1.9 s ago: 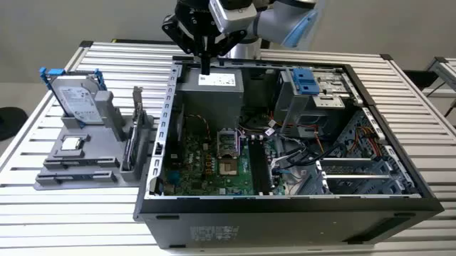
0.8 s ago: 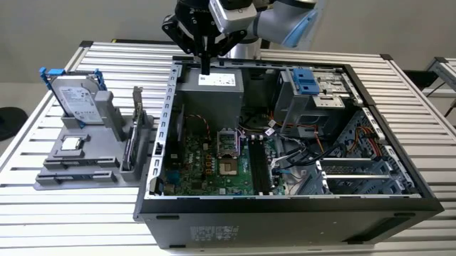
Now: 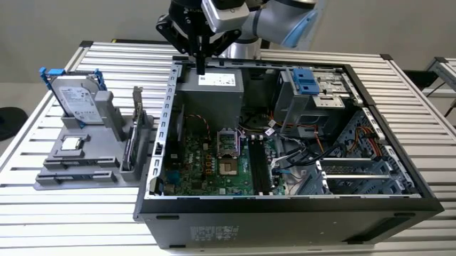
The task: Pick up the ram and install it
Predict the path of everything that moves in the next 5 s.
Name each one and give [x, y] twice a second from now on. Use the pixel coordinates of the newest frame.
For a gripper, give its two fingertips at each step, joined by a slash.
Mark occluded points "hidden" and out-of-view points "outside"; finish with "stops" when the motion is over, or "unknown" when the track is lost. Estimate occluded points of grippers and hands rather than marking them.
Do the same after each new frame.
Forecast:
gripper: [200, 71]/[200, 71] [194, 71]/[194, 71] [191, 71]/[191, 71] [189, 71]/[189, 71] [185, 71]/[185, 71] [181, 71]/[181, 71] [178, 71]/[178, 71] [175, 71]/[175, 71] [172, 71]/[172, 71] [169, 71]/[169, 71] [167, 71]/[167, 71]

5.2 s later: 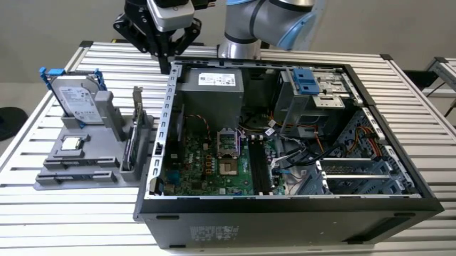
gripper: [166, 71]/[166, 71] [163, 71]/[163, 71] [159, 71]/[159, 71] [155, 70]/[155, 70] [150, 70]/[150, 70] [146, 70]/[146, 70] [142, 70]/[142, 70] [138, 70]/[138, 70] [133, 70]/[133, 70] [129, 70]/[129, 70] [124, 70]/[124, 70]

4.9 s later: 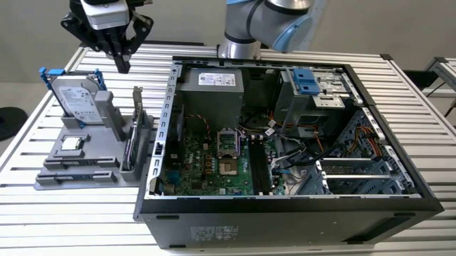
gripper: [125, 70]/[125, 70] [120, 69]/[120, 69] [116, 69]/[116, 69] [111, 69]/[111, 69] [107, 69]/[107, 69] [102, 69]/[102, 69] [98, 69]/[98, 69] [93, 69]/[93, 69] [89, 69]/[89, 69] [85, 68]/[85, 68] [80, 68]/[80, 68]

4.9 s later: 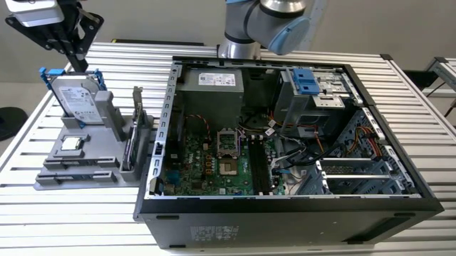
gripper: [81, 68]/[81, 68] [76, 68]/[76, 68] [69, 68]/[69, 68] [63, 68]/[63, 68] [58, 68]/[58, 68] [53, 68]/[53, 68] [47, 67]/[47, 67] [43, 67]/[43, 67] stops

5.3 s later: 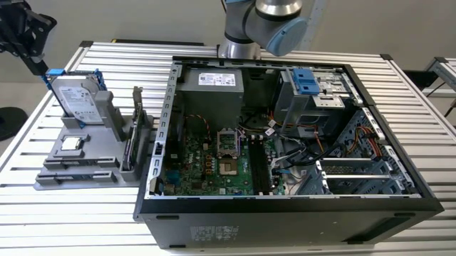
gripper: [40, 71]/[40, 71] [39, 73]/[39, 73] [38, 75]/[38, 75] [37, 77]/[37, 77] [37, 78]/[37, 78] [35, 80]/[35, 80] [35, 82]/[35, 82] [34, 84]/[34, 84] [33, 85]/[33, 85] [33, 87]/[33, 87] [32, 89]/[32, 89]

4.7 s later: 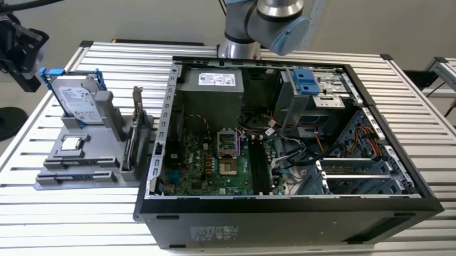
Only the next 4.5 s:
gripper: [32, 88]/[32, 88] [32, 90]/[32, 90] [30, 92]/[30, 92] [31, 94]/[31, 94] [33, 97]/[33, 97] [34, 99]/[34, 99] [34, 100]/[34, 100] [34, 102]/[34, 102] stops

